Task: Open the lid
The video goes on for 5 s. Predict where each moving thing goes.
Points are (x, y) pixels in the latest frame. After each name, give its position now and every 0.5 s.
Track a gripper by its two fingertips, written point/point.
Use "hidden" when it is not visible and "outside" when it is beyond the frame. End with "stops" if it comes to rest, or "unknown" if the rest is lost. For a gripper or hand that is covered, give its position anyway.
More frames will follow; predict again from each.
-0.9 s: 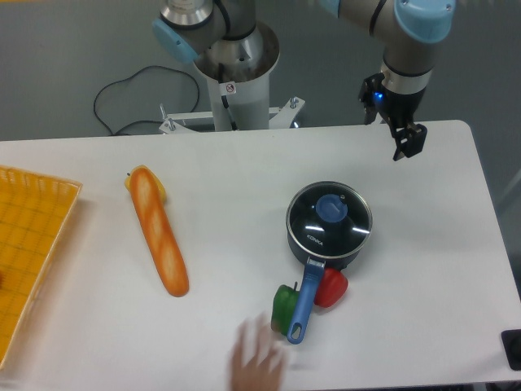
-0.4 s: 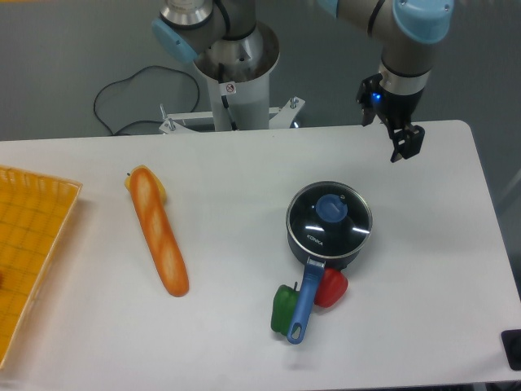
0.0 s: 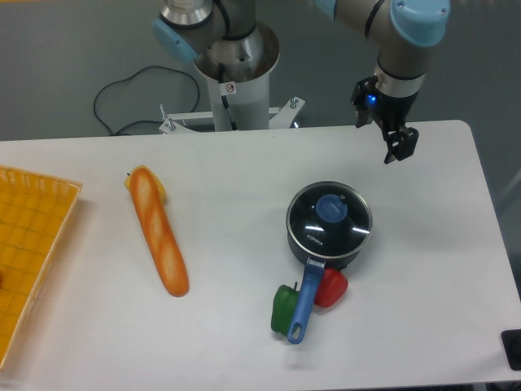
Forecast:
gripper: (389, 161)/(362, 128) (374, 168)/(347, 135) (371, 188)/(346, 153) (364, 199)/(339, 162) (362, 212)/(337, 176) (357, 222)/(332, 187) (347, 222)/(323, 187) (346, 225)/(322, 190) (345, 225)/(321, 191) stops

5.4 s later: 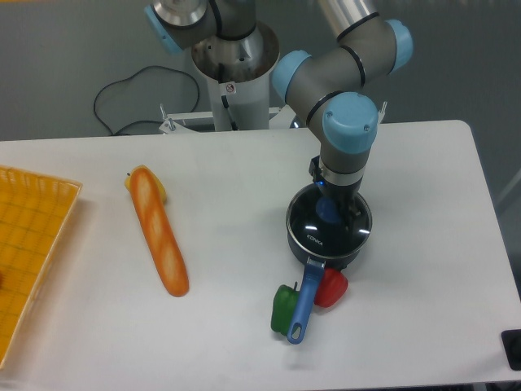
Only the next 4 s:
glass pot lid with blue knob: (329, 220) (329, 220) (329, 220) (329, 220) (329, 220) (330, 221) (334, 221) (339, 221) (343, 220)
gripper: (346, 227)/(322, 193) (347, 226)/(324, 192) (347, 226)/(322, 193) (346, 226)/(322, 193) (344, 225)/(323, 196) (346, 224)/(328, 199) (346, 223)/(329, 199) (355, 222)/(337, 198) (359, 222)/(340, 197)

